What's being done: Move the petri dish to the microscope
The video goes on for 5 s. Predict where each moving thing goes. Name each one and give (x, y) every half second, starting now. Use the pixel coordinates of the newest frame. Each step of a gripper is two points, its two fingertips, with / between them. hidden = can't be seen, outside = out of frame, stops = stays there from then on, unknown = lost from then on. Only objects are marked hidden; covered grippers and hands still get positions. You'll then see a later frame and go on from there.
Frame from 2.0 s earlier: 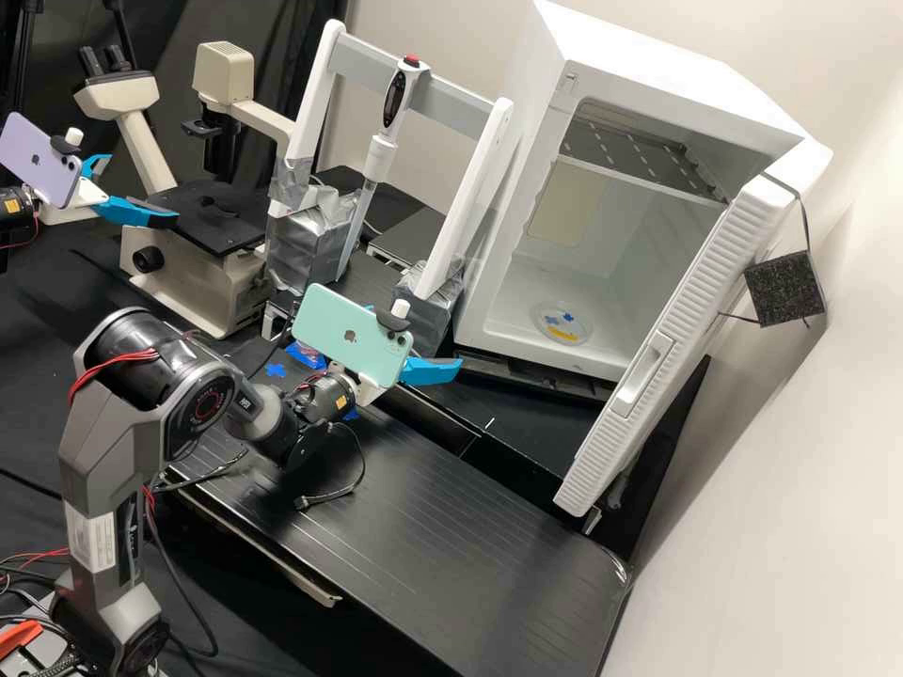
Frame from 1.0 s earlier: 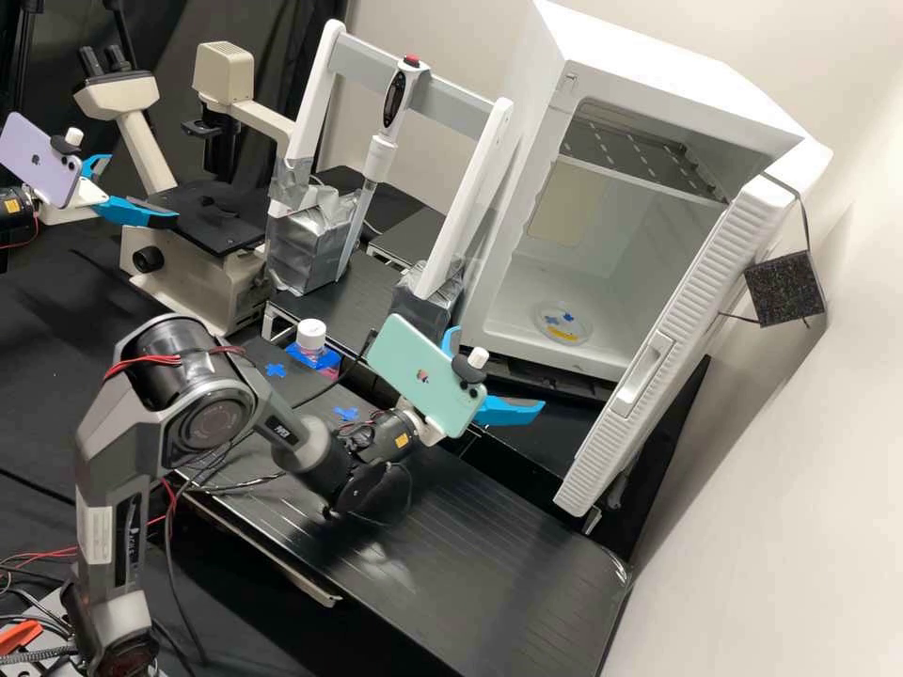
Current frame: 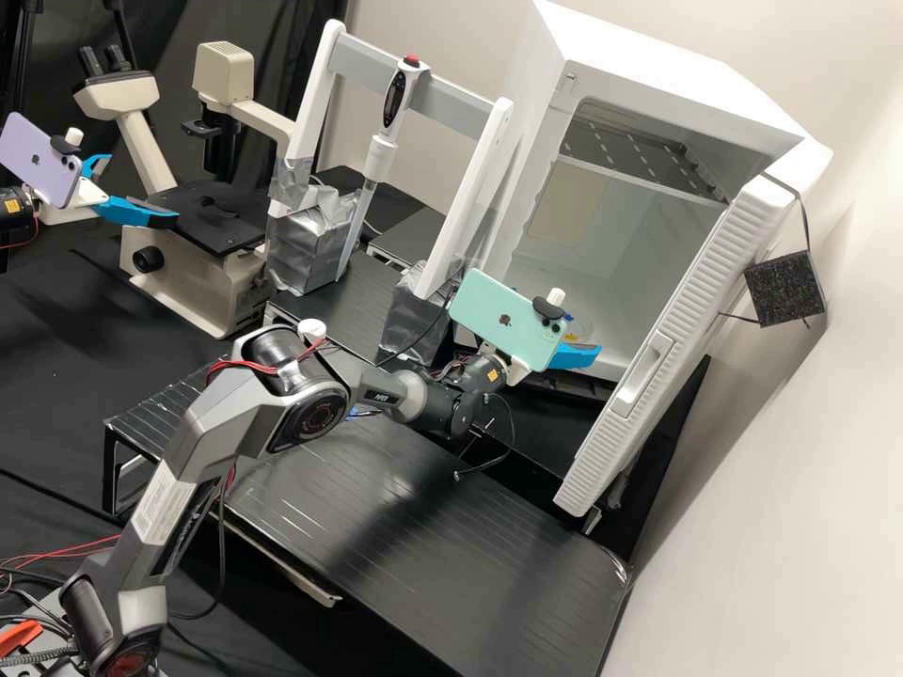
clear petri dish: (562, 326) (562, 326) (562, 326) (562, 326) (562, 326) (562, 326) hidden hidden (547, 336) (537, 336) (501, 349)
robot's right gripper: (602, 353)/(513, 292) (604, 354)/(516, 299) (599, 350)/(512, 295) (583, 333)/(530, 303) (584, 333)/(530, 303) (584, 333)/(531, 304) (584, 337)/(530, 307) (589, 348)/(533, 314) (580, 346)/(524, 310) (574, 353)/(517, 314) (535, 371)/(473, 333)

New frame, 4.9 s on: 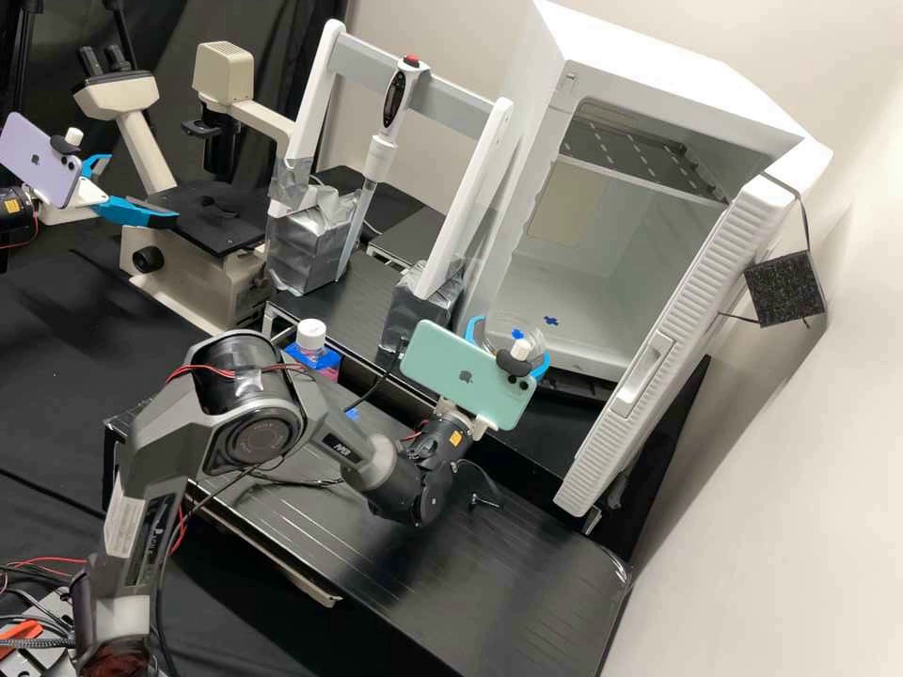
clear petri dish: (511, 341) (461, 378) (412, 384) (355, 336) (255, 268) (195, 229) (187, 209) (182, 190) hidden hidden hidden
robot's right gripper: (546, 361)/(484, 323) (495, 403)/(431, 365) (460, 426)/(393, 389) (385, 340)/(311, 312) (290, 260)/(202, 252) (230, 220)/(144, 223) (241, 204)/(159, 207) (229, 180)/(151, 182) (237, 187)/(165, 182) (250, 192)/(183, 187) (251, 190)/(185, 187)

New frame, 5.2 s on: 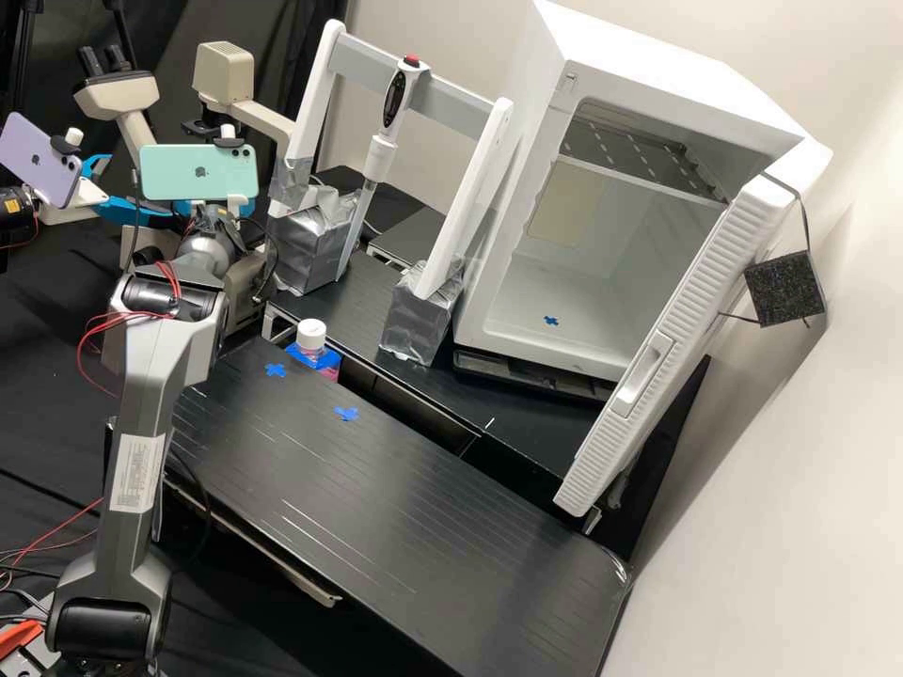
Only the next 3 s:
robot's right gripper: (253, 191)/(189, 187) (249, 187)/(185, 186) (265, 196)/(161, 195) (265, 196)/(161, 195) (268, 195)/(160, 190) (271, 191)/(154, 178) (273, 236)/(136, 215)

